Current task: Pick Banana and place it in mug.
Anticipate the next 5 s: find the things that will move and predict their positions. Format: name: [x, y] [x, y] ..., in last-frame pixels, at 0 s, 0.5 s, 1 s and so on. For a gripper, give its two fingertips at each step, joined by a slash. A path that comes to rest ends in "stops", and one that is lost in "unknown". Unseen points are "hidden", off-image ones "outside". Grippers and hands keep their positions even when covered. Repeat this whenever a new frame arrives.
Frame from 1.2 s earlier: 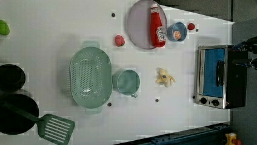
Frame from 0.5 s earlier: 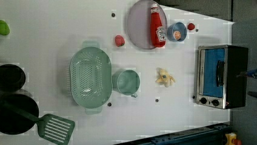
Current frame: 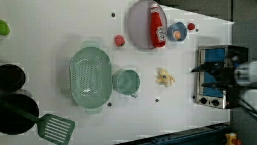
peeled yellow toy banana: [165, 77] [165, 77] [165, 78] [165, 77] [178, 76] [206, 71] [200, 76] [169, 87] [145, 88] [136, 86] [131, 83]
black robot gripper: [191, 72]/[202, 85] [173, 73]/[184, 82] [160, 74]/[170, 81] [160, 75]/[166, 79] [175, 75]/[181, 77] [204, 69]/[211, 72] [197, 74]/[204, 76] [166, 85]/[173, 87] [143, 86]/[150, 88] [140, 83]/[150, 87] [140, 80]/[154, 87]

